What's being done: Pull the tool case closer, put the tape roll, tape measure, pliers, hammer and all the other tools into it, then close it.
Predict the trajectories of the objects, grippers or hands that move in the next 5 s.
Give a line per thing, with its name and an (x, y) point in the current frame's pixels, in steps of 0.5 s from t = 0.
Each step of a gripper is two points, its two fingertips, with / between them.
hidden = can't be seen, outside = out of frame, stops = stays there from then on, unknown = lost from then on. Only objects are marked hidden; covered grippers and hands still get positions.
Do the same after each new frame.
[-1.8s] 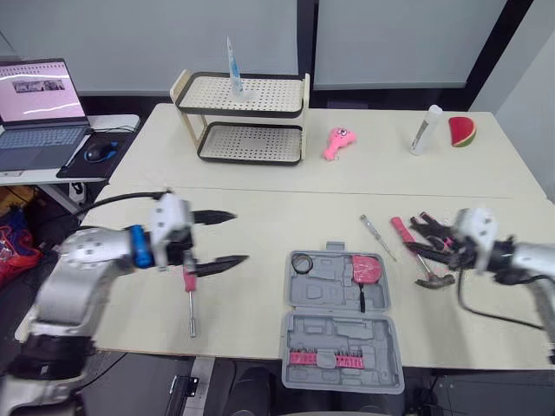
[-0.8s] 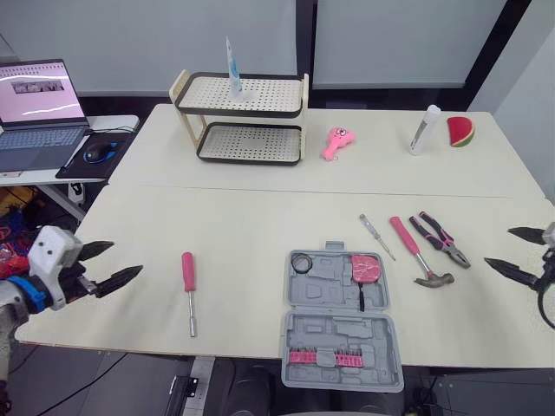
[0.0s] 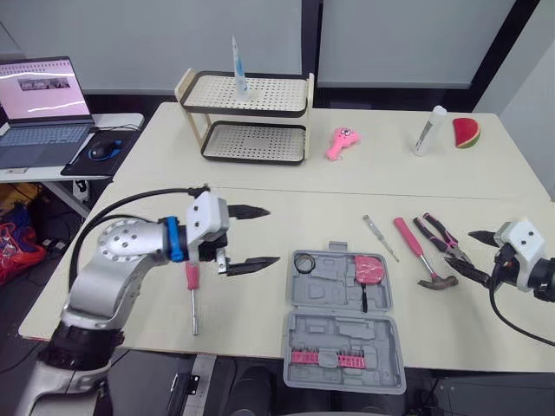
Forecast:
pink and black pliers: (440, 239) (440, 239) (440, 239) (440, 239) (430, 237) (407, 233) (369, 257) (333, 282) (327, 286) (323, 289) (324, 291)
left gripper: (271, 212)/(280, 258) (314, 216)/(317, 266) (327, 221)/(328, 273) (329, 221)/(331, 273) (318, 224)/(319, 275) (288, 235)/(287, 284) (269, 247)/(267, 296) (257, 256)/(253, 305) stops
right gripper: (468, 233)/(444, 257) (488, 244)/(464, 264) (460, 247)/(439, 259) (458, 248)/(442, 256) (447, 245)/(437, 252) (430, 238)/(423, 249) (391, 258)/(387, 269) (353, 281)/(352, 289) (346, 285)/(345, 293) (343, 289)/(342, 296) (344, 290)/(343, 297)

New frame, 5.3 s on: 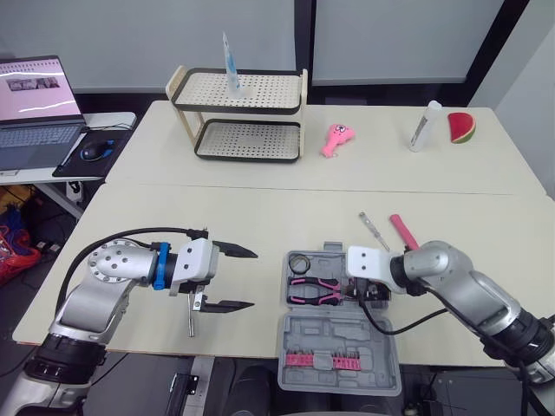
grey tool case: (336, 323) (336, 323) (336, 323) (336, 323) (336, 323) (336, 323) (336, 323) (336, 323) (334, 314) (329, 299) (329, 289)
pink and black pliers: (325, 292) (325, 292) (325, 292) (325, 292) (325, 292) (325, 292) (325, 292) (325, 292) (323, 284) (320, 271) (321, 262)
black tape roll: (298, 264) (298, 264) (298, 264) (298, 264) (298, 264) (298, 264) (298, 264) (298, 264) (297, 257) (295, 246) (298, 237)
pink tape measure: (362, 270) (362, 270) (362, 270) (362, 270) (362, 270) (362, 270) (362, 270) (362, 270) (360, 263) (356, 252) (358, 245)
left gripper: (258, 257)/(255, 304) (267, 254)/(263, 302) (267, 254)/(262, 302) (263, 257)/(259, 304) (203, 249)/(206, 292) (148, 253)/(158, 292) (202, 284)/(206, 304) (266, 305)/(266, 310) (282, 299)/(282, 303) (284, 284)/(284, 287) (287, 272)/(287, 275)
right gripper: (342, 286)/(341, 295) (325, 263)/(324, 280) (326, 278)/(327, 283) (337, 270)/(337, 276) (400, 256)/(399, 275) (447, 253)/(444, 288) (419, 280)/(418, 305) (389, 307)/(389, 316) (379, 305)/(379, 309) (370, 290)/(370, 293) (369, 281)/(369, 283)

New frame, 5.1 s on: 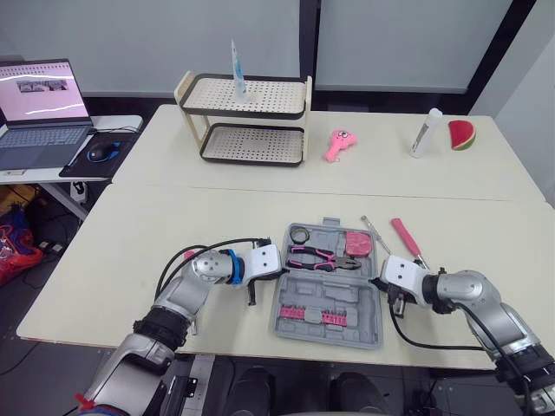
left gripper: (288, 270)/(288, 272) (287, 267)/(287, 270) (288, 264)/(288, 267) (289, 266)/(289, 269) (284, 268)/(284, 271) (246, 256)/(250, 268) (160, 241)/(177, 265) (104, 247)/(130, 269) (132, 219)/(157, 246) (217, 189)/(230, 229) (285, 197)/(288, 244)
right gripper: (369, 279)/(369, 282) (367, 272)/(367, 275) (366, 270)/(366, 272) (367, 271)/(367, 273) (374, 274)/(374, 277) (406, 261)/(403, 268) (464, 235)/(451, 255) (498, 238)/(475, 266) (484, 242)/(461, 269) (442, 233)/(420, 260) (401, 223)/(383, 244)

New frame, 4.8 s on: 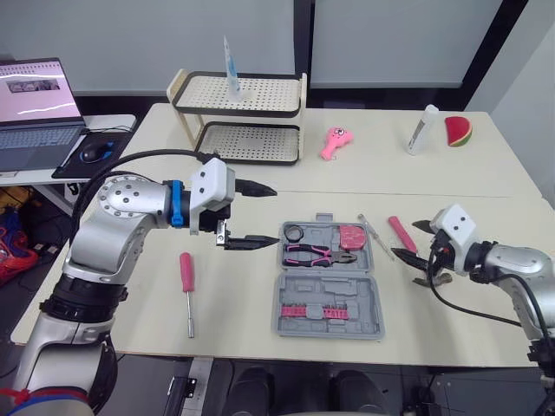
clear tester screwdriver: (376, 234) (376, 234) (376, 234) (378, 230) (381, 227) (359, 249) (326, 277) (312, 281) stops
left gripper: (277, 193)/(280, 240) (297, 202)/(299, 249) (298, 205)/(300, 252) (300, 206)/(301, 253) (301, 206)/(302, 253) (279, 231)/(276, 279) (254, 260)/(245, 310) (249, 266)/(239, 316) stops
right gripper: (411, 224)/(390, 249) (387, 221)/(372, 236) (383, 227)/(372, 238) (384, 227)/(376, 235) (385, 227)/(380, 232) (363, 248)/(361, 254) (332, 274)/(331, 280) (318, 279)/(317, 285) stops

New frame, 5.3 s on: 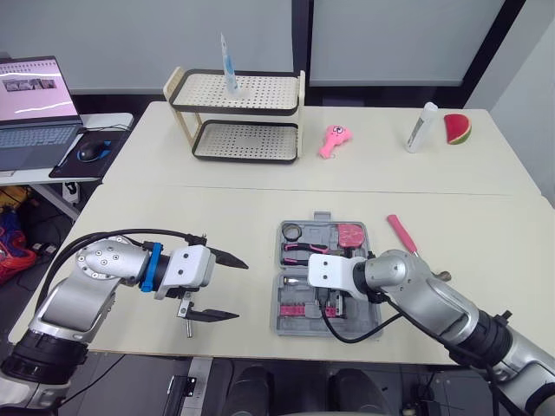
left gripper: (249, 268)/(239, 315) (251, 266)/(242, 315) (251, 265)/(243, 313) (251, 264)/(242, 312) (251, 268)/(242, 315) (249, 267)/(241, 313) (161, 252)/(174, 285) (139, 235)/(161, 264) (219, 215)/(229, 255) (290, 203)/(289, 251) (300, 215)/(297, 264)
right gripper: (317, 279)/(317, 285) (317, 280)/(316, 286) (317, 279)/(317, 285) (316, 277)/(315, 283) (317, 277)/(316, 283) (317, 275)/(315, 281) (423, 248)/(410, 263) (483, 233)/(461, 254) (471, 234)/(447, 255) (452, 237)/(425, 255) (431, 248)/(410, 259)

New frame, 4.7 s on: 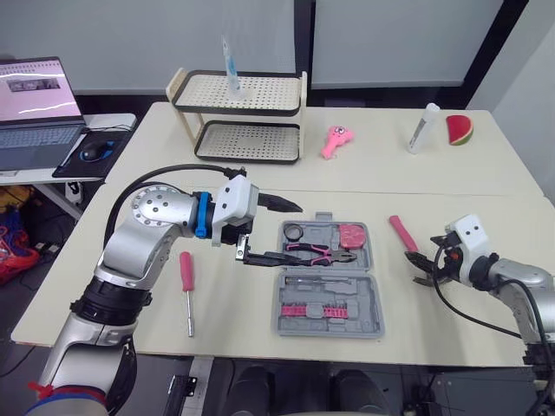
pink-handled hammer: (419, 256) (419, 256) (424, 258) (421, 254) (390, 266) (352, 282) (330, 293) (330, 295) (327, 296) stops
left gripper: (304, 211)/(301, 259) (297, 219)/(295, 267) (296, 219)/(295, 267) (295, 220)/(294, 268) (278, 235)/(275, 284) (258, 253)/(251, 303) (244, 267)/(234, 318) (240, 272)/(229, 324) (237, 273)/(227, 324) stops
right gripper: (430, 238)/(405, 252) (431, 254)/(414, 264) (434, 264)/(423, 270) (433, 260)/(424, 265) (406, 268)/(399, 274) (372, 280)/(369, 288) (350, 288)/(349, 297) (347, 291)/(346, 299) (344, 292)/(343, 300) stops

